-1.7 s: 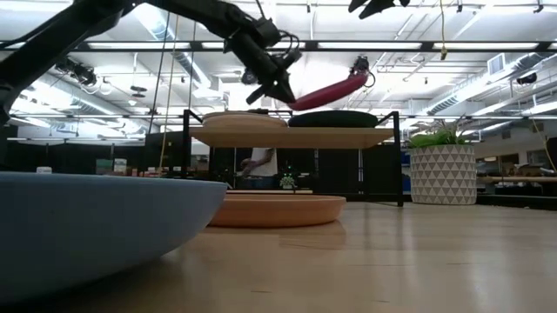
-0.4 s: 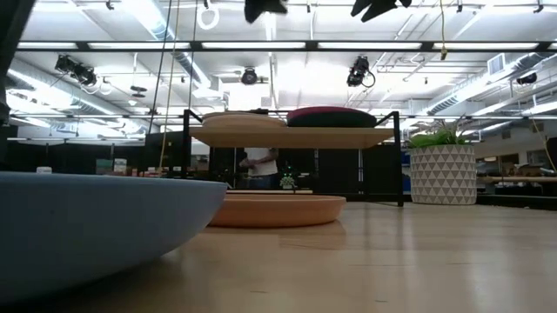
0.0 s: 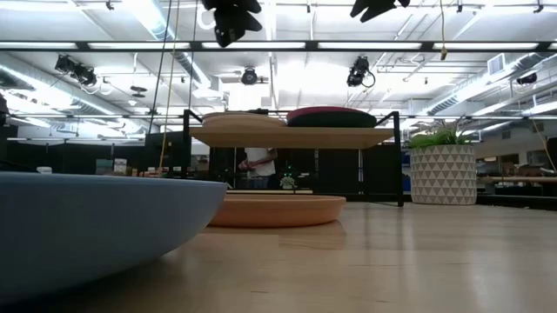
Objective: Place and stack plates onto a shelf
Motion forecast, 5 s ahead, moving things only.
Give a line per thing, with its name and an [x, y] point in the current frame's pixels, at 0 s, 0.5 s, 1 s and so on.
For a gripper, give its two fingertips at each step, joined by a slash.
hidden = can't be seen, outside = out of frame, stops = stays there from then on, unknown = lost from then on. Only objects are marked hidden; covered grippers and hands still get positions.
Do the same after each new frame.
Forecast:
peach plate: [266, 210] [266, 210] [266, 210] [265, 211] [259, 212] [286, 58] [260, 79] [245, 99] [245, 113] stops
robot's left gripper: [259, 30]/[258, 14] [202, 115]/[204, 97] [184, 175]/[197, 167] [186, 212]/[200, 206] [193, 210]/[194, 209] [244, 95]/[244, 94] [216, 79]/[217, 78] [220, 108]/[221, 108] [216, 118]/[216, 118] [216, 118]/[224, 115] [239, 50]/[239, 37]

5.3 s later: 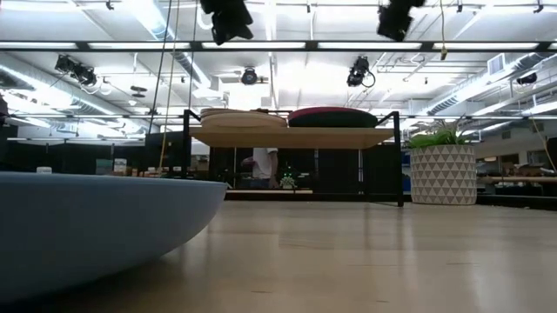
pale green plate: hidden hidden hidden hidden hidden hidden hidden hidden [387, 43] [333, 53] [319, 53]
robot's left gripper: [250, 39]/[250, 25] [230, 34]/[231, 23] [218, 26]/[220, 16] [218, 26]/[220, 17] [218, 26]/[220, 17] [218, 27]/[220, 18] [230, 18]/[232, 7] [243, 32]/[246, 19] [244, 34]/[250, 20] [260, 49]/[273, 24] [283, 57]/[296, 32]
robot's right gripper: [385, 16]/[379, 33] [527, 29]/[501, 61] outside outside outside outside outside [451, 88]/[450, 88] [362, 62]/[362, 62] [338, 58]/[338, 59] [337, 58]/[337, 58]

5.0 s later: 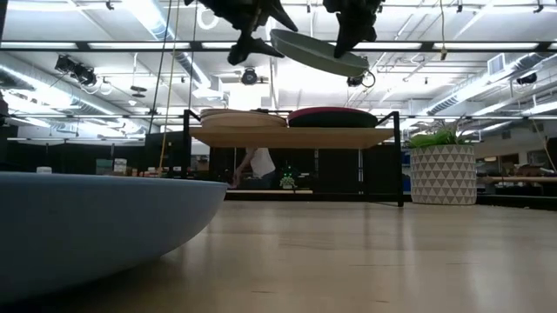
pale green plate: [319, 53] [314, 51] [288, 56] [245, 80] [236, 93] [244, 103] [243, 111] stops
robot's left gripper: [283, 57]/[296, 32] [287, 49]/[291, 42] [266, 55]/[269, 50] [218, 79]/[221, 76] [222, 93]/[226, 89] [220, 103]/[230, 92] [223, 92]/[232, 79] [234, 119]/[242, 111] [240, 85]/[246, 65] [210, 37]/outside [127, 106]/[122, 68]
robot's right gripper: [337, 58]/[337, 58] [333, 56]/[334, 56] [347, 38]/[352, 42] [370, 21]/[380, 29] [365, 23]/[374, 32] [362, 21]/[371, 31] [360, 19]/[369, 29] [358, 17]/[367, 28] stops

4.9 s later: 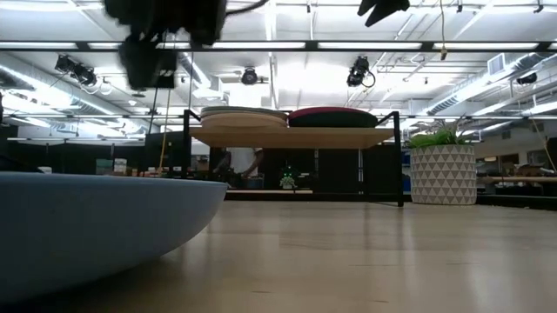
blue plate: [91, 230] [91, 230] [91, 230] [119, 146] [192, 73] [286, 37] [299, 31] [303, 26] [308, 20] [316, 41] [324, 69]
robot's left gripper: [144, 81]/[138, 35] [87, 166]/[85, 141] [81, 189]/[74, 168] [56, 217]/[49, 211] [191, 117]/[191, 116] [244, 66]/[245, 65] [263, 42]/[264, 42] [264, 35]/[265, 35] [242, 29]/[251, 14] outside outside
robot's right gripper: [359, 17]/[366, 27] [358, 16]/[364, 26] [358, 15]/[363, 25] [359, 15]/[363, 25] [357, 14]/[360, 27] [329, 16]/[336, 35] [315, 10]/[324, 29] [314, 13]/[319, 22] [318, 19]/[320, 23] [328, 59]/[330, 62] [339, 82]/[342, 86]

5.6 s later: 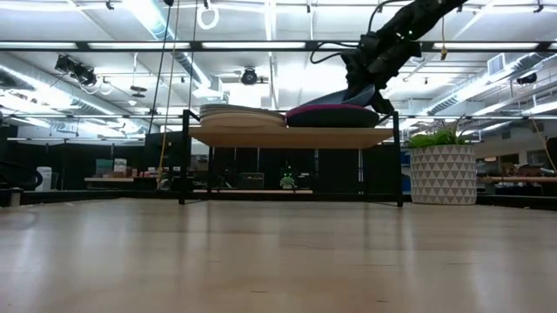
robot's left gripper: outside outside outside outside outside [187, 24]/outside [127, 56]/[118, 22] [27, 144]/outside outside outside [203, 90]/[204, 90]
robot's right gripper: [342, 106]/[346, 112] [358, 101]/[364, 108] [372, 97]/[378, 104] [366, 109]/[371, 113] [355, 118]/[360, 123] [354, 70]/[358, 75] [357, 59]/[362, 64] [347, 57]/[351, 62] [344, 54]/[348, 60] [343, 54]/[348, 60] [324, 40]/[327, 50]

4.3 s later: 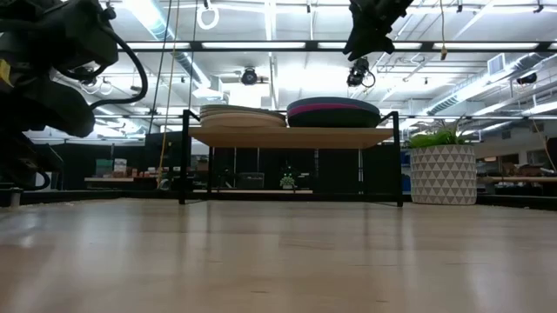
red plate: hidden [140, 37] [267, 62] [296, 36] [301, 32] [321, 52] [330, 82] [335, 96] [337, 100] stops
robot's left gripper: outside [139, 109]/[139, 108] [225, 75]/[226, 75] [254, 54]/[255, 53] [258, 45]/[260, 43] [237, 38]/[248, 26] [238, 30]/[247, 14] [241, 26]/[249, 9] [226, 5]/outside outside [228, 40]/[230, 29]
robot's right gripper: [344, 54]/[348, 60] [336, 52]/[339, 59] [306, 14]/[312, 34] [305, 20]/[313, 39] [311, 33]/[313, 37] [323, 45]/[325, 49] [340, 83]/[342, 87] [341, 96]/[348, 107] [354, 83]/[364, 99] [365, 62]/[372, 76] [393, 51]/[398, 69]

